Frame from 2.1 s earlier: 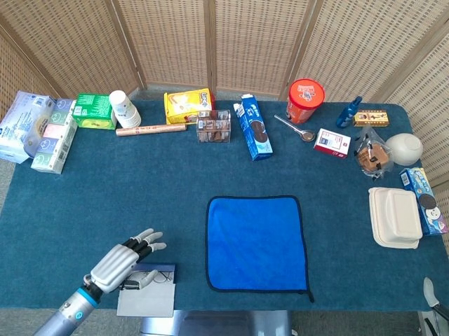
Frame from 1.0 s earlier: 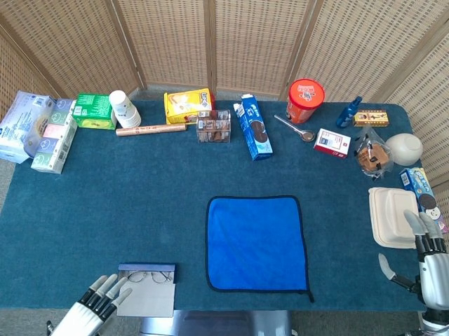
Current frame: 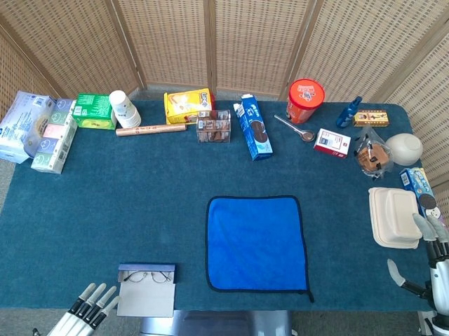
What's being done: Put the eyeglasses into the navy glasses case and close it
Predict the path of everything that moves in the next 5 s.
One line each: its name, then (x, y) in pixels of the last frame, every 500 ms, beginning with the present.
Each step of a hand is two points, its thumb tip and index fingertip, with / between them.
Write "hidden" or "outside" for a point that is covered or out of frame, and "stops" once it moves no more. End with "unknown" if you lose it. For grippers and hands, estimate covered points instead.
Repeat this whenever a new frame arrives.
navy glasses case: (146, 290) (146, 290) (146, 290) (146, 290) (146, 290) (147, 289) (148, 286) (149, 283) (149, 281) (150, 278) (150, 273)
thin-framed eyeglasses: (147, 276) (147, 276) (147, 276) (147, 276) (148, 276) (148, 276) (150, 274) (150, 273) (150, 273) (152, 270) (153, 268)
left robot hand: (102, 326)/(119, 297) (112, 319)/(126, 294) (122, 315)/(136, 292) (128, 315)/(145, 292) (131, 314)/(149, 292) (132, 312)/(152, 290) (131, 308)/(148, 289) (130, 302)/(143, 282) (128, 300)/(132, 284) (128, 295)/(132, 280) (128, 287)/(131, 273)
right robot hand: (389, 260)/(414, 215) (383, 271)/(401, 225) (376, 279)/(390, 231) (380, 285)/(393, 236) (384, 290)/(398, 241) (387, 294)/(401, 246) (387, 295)/(401, 247) (389, 296)/(404, 248) (393, 296)/(408, 248) (396, 296)/(413, 248) (400, 297)/(418, 249)

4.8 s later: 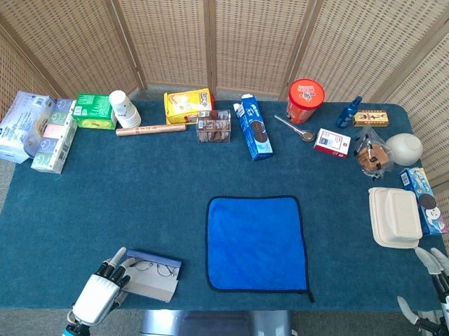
navy glasses case: (150, 276) (151, 270) (152, 265) (149, 259) (147, 255) (147, 255) (147, 255) (147, 255) (147, 255) (147, 255) (152, 252)
left robot hand: (127, 292)/(131, 276) (128, 279)/(130, 267) (128, 267)/(130, 253) (130, 254)/(133, 237) (132, 243)/(133, 212) (137, 247)/(133, 213) (129, 263)/(130, 225) (121, 267)/(135, 231) (128, 265)/(148, 232) (137, 265)/(157, 234) (144, 261)/(159, 239)
right robot hand: (398, 297)/(415, 249) (403, 297)/(421, 249) (402, 296)/(421, 247) (406, 297)/(425, 247) (415, 299)/(432, 248) (414, 296)/(432, 246) (413, 288)/(434, 240) (409, 282)/(431, 236) (403, 281)/(423, 236) (403, 283)/(424, 238) (412, 286)/(436, 242)

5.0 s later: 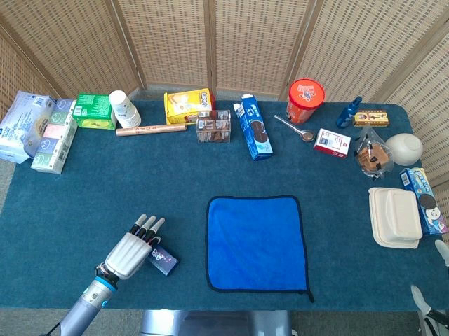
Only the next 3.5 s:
navy glasses case: (152, 252) (152, 239) (144, 222) (150, 220) stops
left robot hand: (144, 261)/(159, 239) (145, 249)/(157, 225) (137, 232)/(146, 209) (144, 229)/(154, 203) (134, 234)/(143, 199) (105, 243)/(109, 203) (76, 256)/(73, 214) (76, 251)/(72, 209)
right robot hand: (412, 286)/(436, 242) (416, 286)/(441, 242) (415, 286)/(440, 241) (413, 285)/(438, 240) (405, 276)/(428, 231) (385, 260)/(405, 216) (377, 247)/(398, 207) (373, 244)/(394, 203)

